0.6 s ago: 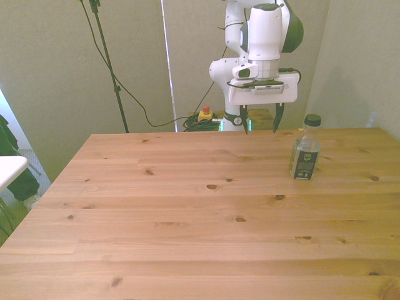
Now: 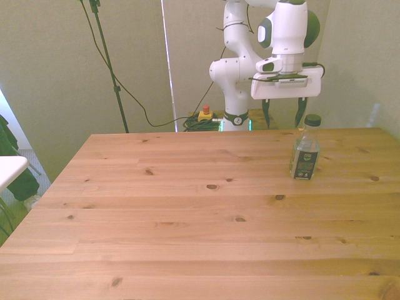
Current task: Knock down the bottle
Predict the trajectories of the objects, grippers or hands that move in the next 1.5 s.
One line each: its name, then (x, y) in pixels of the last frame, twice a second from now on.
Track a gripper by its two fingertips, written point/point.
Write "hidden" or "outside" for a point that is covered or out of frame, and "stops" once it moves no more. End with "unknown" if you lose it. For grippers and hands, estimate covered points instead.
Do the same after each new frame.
white robot gripper with black fingers: (269, 128)/(296, 127) (292, 122)/(309, 122) (305, 122)/(311, 122) (310, 126)/(313, 126)

